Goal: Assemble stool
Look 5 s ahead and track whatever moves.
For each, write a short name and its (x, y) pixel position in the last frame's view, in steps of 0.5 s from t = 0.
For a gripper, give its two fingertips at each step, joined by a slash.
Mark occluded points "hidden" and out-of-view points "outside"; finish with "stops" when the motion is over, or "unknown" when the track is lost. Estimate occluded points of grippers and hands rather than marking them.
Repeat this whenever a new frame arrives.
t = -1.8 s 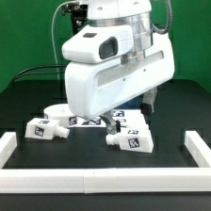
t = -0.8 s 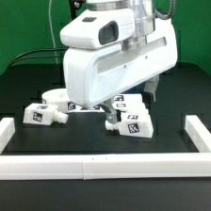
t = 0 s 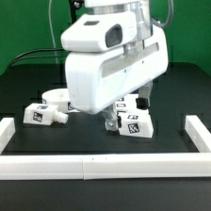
white stool leg: (132, 125) (132, 125) (132, 125) (132, 125) (132, 125) (132, 126) (145, 116) (173, 91) (172, 92) (167, 102) (163, 110)
gripper: (116, 127)/(139, 111) (129, 127)/(146, 113) (143, 124)/(161, 111) (139, 127)/(156, 115) (129, 134)/(147, 121) (127, 134)/(140, 125) (138, 127)/(146, 121) (169, 95)/(181, 92) (166, 97)/(179, 94) (158, 109)/(170, 107) (151, 109)/(176, 103)

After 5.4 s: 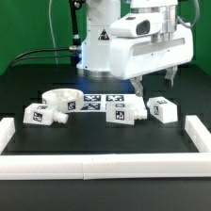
white stool leg: (124, 114) (124, 114) (124, 114) (124, 114) (124, 114) (123, 110) (118, 109) (109, 110) (103, 110) stops
gripper: (143, 95)/(165, 88) (139, 100)/(157, 92) (130, 103)/(145, 94) (120, 114)/(127, 103) (117, 119)/(123, 109) (118, 117)/(122, 111) (114, 113)/(112, 107) (110, 112)/(100, 107) (108, 112)/(96, 108) (110, 110)/(90, 105) (107, 102)/(82, 94)

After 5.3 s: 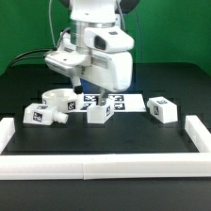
round white stool seat: (63, 101) (63, 101) (63, 101) (63, 101) (63, 101) (63, 101) (62, 101) (59, 101) (62, 85) (75, 90) (88, 96)
gripper: (97, 104)/(78, 94) (84, 103)/(77, 92) (51, 96)/(58, 86) (46, 95)/(67, 86) (26, 98)/(54, 94) (27, 101)/(54, 99) (30, 104)/(57, 101) (37, 103)/(51, 102) (38, 88)/(53, 86) (57, 92)/(74, 90) (61, 99)/(78, 97)

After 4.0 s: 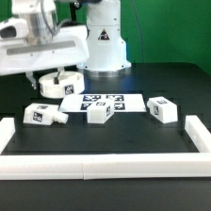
round white stool seat: (62, 85) (75, 90) (88, 96) (112, 109) (131, 115) (143, 122) (163, 131) (172, 144) stops
gripper: (38, 88)/(53, 86) (57, 92)/(74, 90) (61, 99)/(78, 97) (92, 115)/(110, 112) (100, 117)/(118, 114) (118, 132)/(136, 129) (131, 132)/(149, 129) (143, 149)/(161, 146) (142, 151)/(160, 148) (137, 131)/(171, 125) (144, 129)/(178, 123)

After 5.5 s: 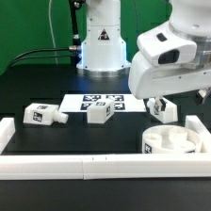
white stool leg: (163, 110) (163, 110) (163, 110) (163, 110) (163, 110) (162, 103) (170, 83) (173, 84) (174, 90) (183, 98) (192, 107)
gripper: (163, 110)/(195, 104) (156, 101)/(186, 97) (154, 103)/(184, 99) (153, 106)/(182, 104) (151, 111)/(179, 112) (157, 109)/(172, 109) (162, 86)/(179, 84) (164, 85)/(182, 82) (163, 84)/(183, 82) (174, 94)/(196, 92) (186, 103)/(207, 100)

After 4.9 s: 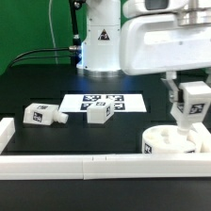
white stool leg: (191, 106) (194, 109) (196, 111) (194, 116) (192, 120) (193, 122) (194, 124) (196, 125) stops
gripper: (182, 101)/(203, 99) (185, 104)/(206, 101) (188, 106)/(208, 103) (185, 111)/(205, 108) (182, 116)/(203, 113) (182, 119)/(202, 117) (186, 120)/(205, 117) (187, 120)/(207, 118) (179, 122)/outside (188, 119)/outside (176, 120)/outside

